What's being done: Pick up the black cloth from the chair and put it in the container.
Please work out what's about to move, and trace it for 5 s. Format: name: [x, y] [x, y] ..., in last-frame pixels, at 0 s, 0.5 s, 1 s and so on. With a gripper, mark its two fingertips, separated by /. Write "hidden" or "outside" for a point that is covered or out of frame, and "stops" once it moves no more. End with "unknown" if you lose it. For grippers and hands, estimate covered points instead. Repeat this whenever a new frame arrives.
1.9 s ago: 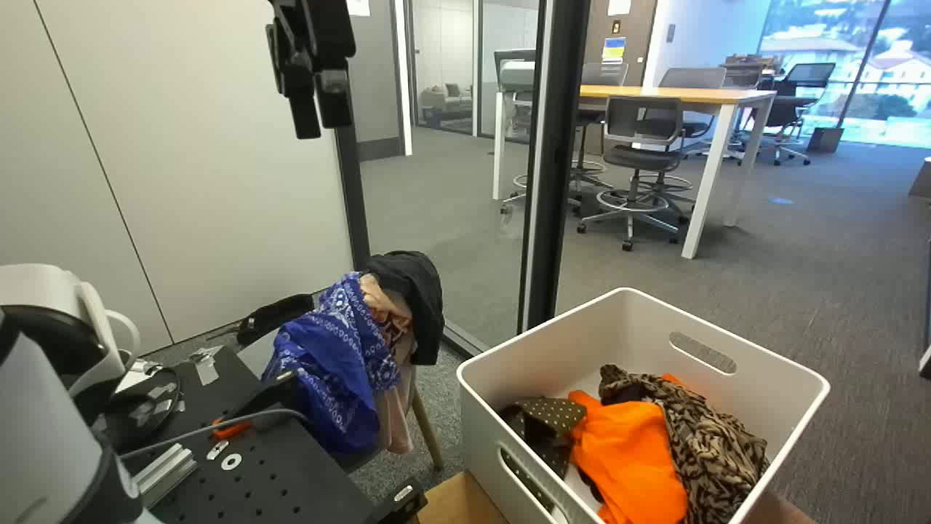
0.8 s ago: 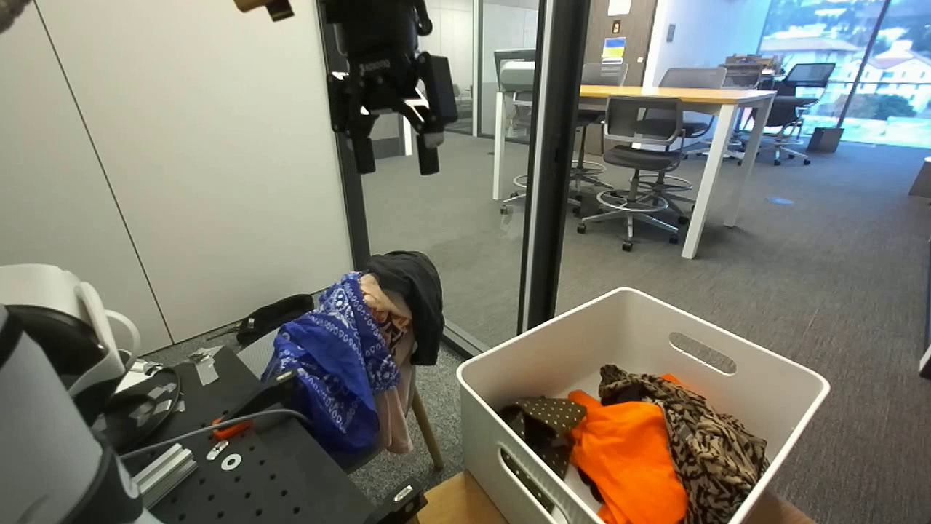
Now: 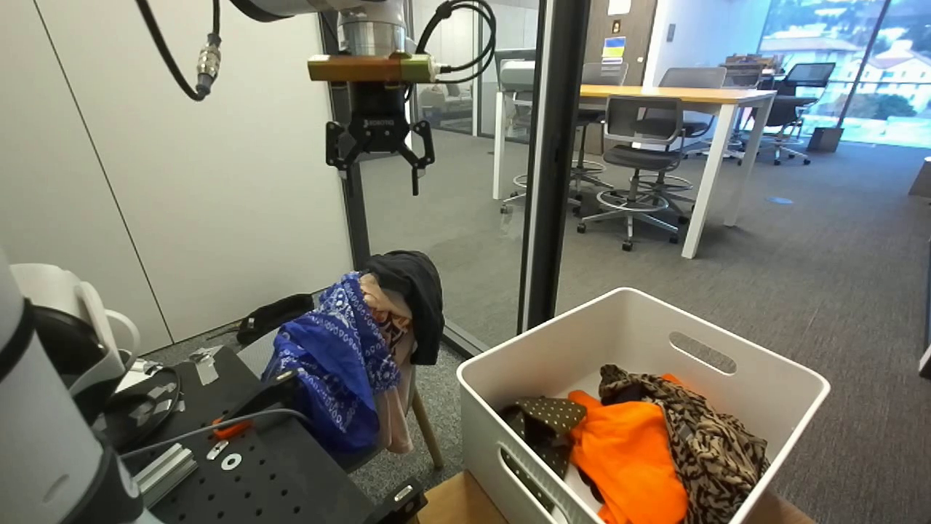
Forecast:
gripper: [415, 195]/[357, 197] [374, 213]/[323, 218] [374, 240]/[336, 249] [383, 253]/[360, 265] [384, 256]/[365, 268] [392, 266]/[377, 278] [394, 268]/[378, 281] [394, 268]/[380, 281] [396, 277]/[390, 282] [396, 280]/[394, 281] [403, 277]/[401, 279]

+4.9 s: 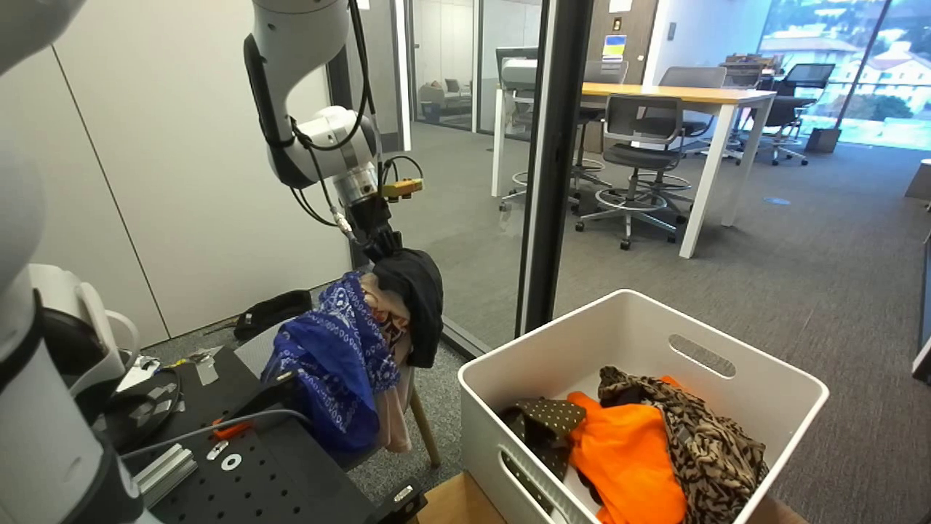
black cloth: [416, 298] [420, 297] [495, 297] [575, 297] [632, 313] [623, 372] [614, 431] [606, 461] [603, 468] [605, 478] [612, 480]
gripper: [402, 278]/[400, 280] [415, 262]/[413, 264] [511, 226]/[508, 228] [610, 198]/[606, 202] [651, 242]/[643, 245] [644, 323]/[634, 324] [632, 386]/[622, 383] [620, 409]/[611, 404] [619, 411]/[593, 396] [608, 370]/[541, 328] [541, 235]/[463, 199]

